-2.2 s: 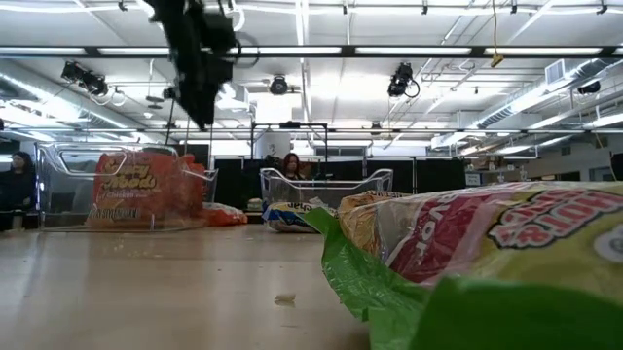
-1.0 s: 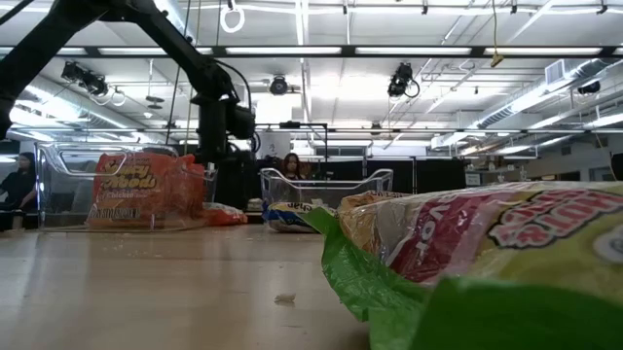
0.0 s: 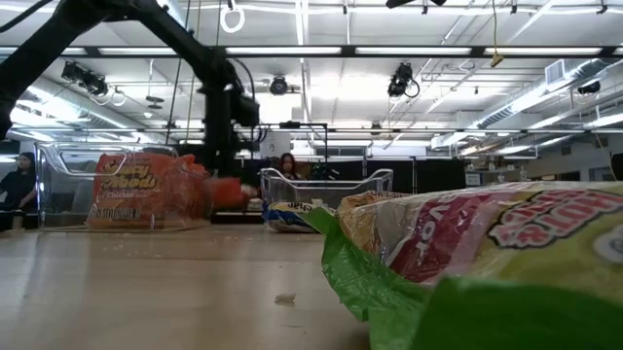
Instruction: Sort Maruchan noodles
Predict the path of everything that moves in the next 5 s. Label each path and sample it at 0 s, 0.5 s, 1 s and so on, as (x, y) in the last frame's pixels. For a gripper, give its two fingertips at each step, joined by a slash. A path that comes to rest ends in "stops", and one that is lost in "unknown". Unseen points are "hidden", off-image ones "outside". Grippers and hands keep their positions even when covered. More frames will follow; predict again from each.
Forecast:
orange chicken noodle packet: (219, 193) (237, 107) (200, 87) (110, 96) (88, 139) (66, 181) (61, 190) (61, 190) (53, 182) (40, 169) (38, 173)
orange chicken noodle packet: (134, 190) (134, 190) (134, 190) (133, 190) (124, 190) (115, 190) (113, 190) (113, 190) (109, 190) (101, 191) (100, 192)
orange chicken noodle packet: (165, 191) (165, 191) (165, 191) (164, 191) (159, 191) (153, 191) (152, 192) (152, 192) (150, 192) (146, 192) (144, 193)
clear plastic bin: (126, 188) (126, 188) (126, 188) (123, 188) (113, 187) (102, 187) (100, 187) (100, 187) (96, 187) (89, 187) (87, 188)
robot's left gripper: (216, 187)/(216, 187) (236, 107)/(236, 107) (209, 71)/(209, 71) (103, 102)/(104, 101) (91, 138)/(93, 138) (80, 141)/(96, 140) (87, 111)/(108, 111) (68, 137)/(70, 134) (82, 160)/(48, 148) (54, 163)/(44, 159) (57, 127)/(57, 127)
robot's right gripper: outside/(389, 7) outside/(388, 0) outside outside outside/(412, 5) outside/(412, 5) outside/(412, 5) outside/(421, 9) outside/(421, 10) outside/(420, 9) outside/(401, 8)

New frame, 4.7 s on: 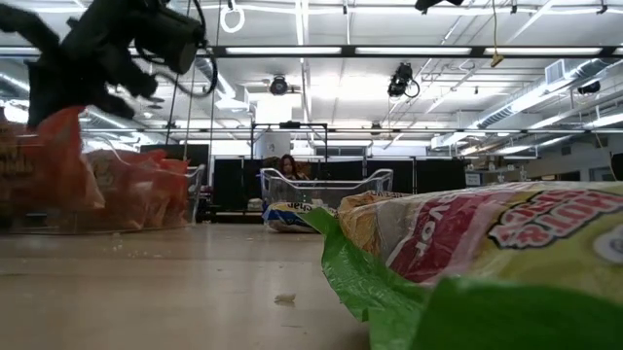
orange chicken noodle packet: (35, 164) (51, 181) (98, 198) (99, 193) (99, 193) (77, 192) (55, 191) (47, 191) stops
orange chicken noodle packet: (98, 192) (107, 192) (133, 192) (131, 192) (131, 192) (115, 191) (98, 191) (92, 191) stops
orange chicken noodle packet: (144, 193) (149, 193) (168, 193) (168, 193) (168, 193) (153, 192) (138, 192) (132, 192) stops
clear plastic bin: (86, 188) (95, 188) (123, 189) (123, 189) (123, 189) (104, 188) (85, 187) (78, 187) stops
robot's left gripper: (32, 130)/(31, 129) (68, 160)/(68, 160) (129, 183)/(127, 183) (123, 157)/(122, 156) (108, 137)/(108, 137) (15, 157)/(17, 157) outside (190, 93)/(191, 90) (308, 148)/(317, 141) (312, 201)/(315, 220) (303, 216)/(304, 220)
robot's right gripper: outside/(418, 11) outside/(396, 7) outside/(382, 0) outside/(379, 10) outside/(387, 1) outside outside outside outside outside/(457, 7) (457, 4)/(453, 14)

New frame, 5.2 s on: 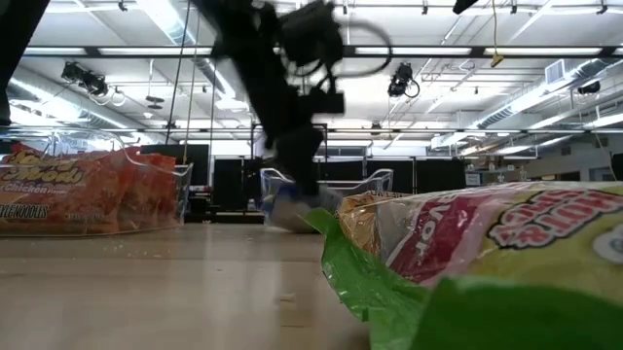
clear plastic bin: (326, 199) (326, 199) (326, 199) (326, 199) (326, 199) (309, 199) (305, 198) (303, 197) (302, 196) (302, 196) (308, 198)
blue and yellow noodle packet: (303, 207) (321, 152) (313, 160) (297, 184) (284, 192) (270, 199) (271, 203) (271, 203) (270, 202) (294, 193) (346, 177)
robot's left gripper: (315, 196)/(316, 196) (335, 105)/(336, 104) (322, 138)/(324, 137) (291, 172)/(292, 171) (282, 171)/(284, 171) (260, 184)/(267, 185) (264, 180)/(279, 179) (286, 170)/(310, 163) (268, 189)/(293, 193) (284, 191)/(286, 191) (348, 172)/(349, 171)
robot's right gripper: (460, 0)/(457, 14) outside outside (439, 7)/(433, 17) (436, 15)/(429, 25) (429, 19)/(423, 30) (427, 21)/(424, 34) (428, 19)/(425, 34) (429, 19)/(427, 34) (429, 19)/(428, 34) (434, 19)/(432, 35)

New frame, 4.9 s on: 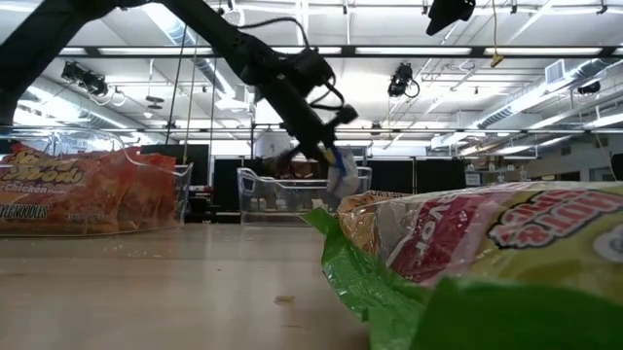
clear plastic bin: (305, 198) (320, 198) stops
blue and yellow noodle packet: (343, 173) (358, 192) (363, 195) stops
blue and yellow noodle packet: hidden hidden hidden hidden hidden hidden (426, 178) (387, 36) hidden hidden hidden
robot's left gripper: (338, 169)/(339, 169) (356, 192)/(358, 190) (355, 187)/(369, 175) (344, 79)/(356, 64) outside outside outside outside outside outside outside
robot's right gripper: (431, 19)/(429, 35) (437, 18)/(435, 34) (437, 23)/(433, 38) (443, 146)/(436, 145) (458, 204)/(440, 187) (439, 217)/(426, 200) (423, 168)/(423, 167) (399, 17)/(399, 17) outside outside outside

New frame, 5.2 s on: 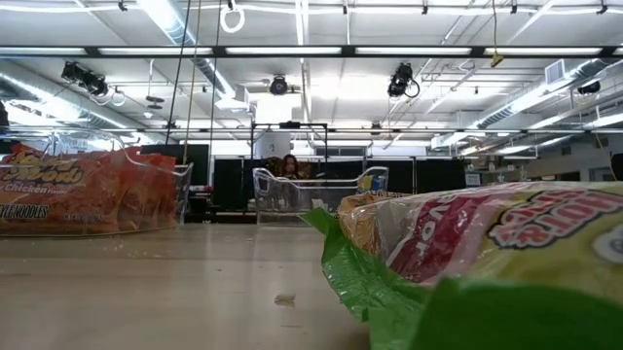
blue and yellow noodle packet: hidden hidden hidden (297, 70) (300, 112) (304, 155) (290, 166) (281, 174) (285, 189) (292, 194) (292, 197)
robot's left gripper: outside outside (315, 22)/(319, 15) (299, 67)/(300, 71) (303, 143)/(291, 149) (315, 161)/(300, 165) (290, 170)/(275, 173) (292, 172)/(274, 173) (288, 195)/(270, 195) (296, 193)/(277, 195) (296, 185)/(272, 189)

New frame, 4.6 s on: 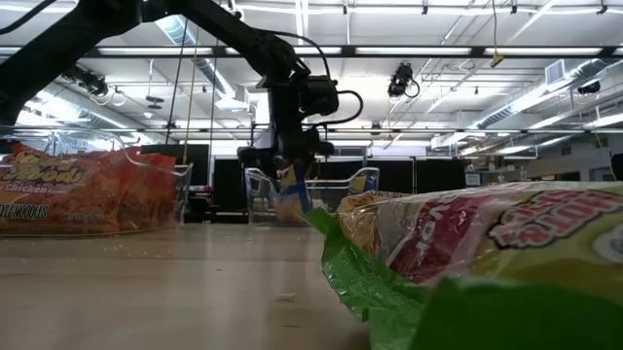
clear plastic bin: (312, 198) (312, 198) (312, 198) (312, 198) (312, 198) (312, 198) (312, 198) (312, 198) (305, 197) (297, 197) (297, 197)
blue and yellow noodle packet: (358, 196) (358, 196) (358, 196) (358, 196) (358, 196) (358, 196) (358, 196) (358, 196) (350, 196) (344, 196) (344, 196)
blue and yellow noodle packet: (293, 194) (292, 198) (291, 199) (291, 199) (291, 199) (291, 199) (291, 200) (288, 202) (260, 185) (253, 197) (253, 197)
robot's left gripper: (297, 192)/(278, 194) (297, 179)/(273, 183) (288, 129)/(274, 138) (274, 130)/(294, 125) (272, 161)/(295, 158) (274, 181)/(292, 178) (271, 190)/(287, 188) (276, 193)/(277, 193) (252, 170)/(252, 170) (242, 181)/(248, 183) (286, 152)/(300, 150)
robot's right gripper: outside outside outside (392, 8)/(394, 20) (391, 15)/(393, 24) (408, 19)/(409, 28) (412, 23)/(413, 31) (415, 25)/(416, 34) (419, 27)/(420, 35) (420, 28)/(421, 36) (431, 48)/(433, 53)

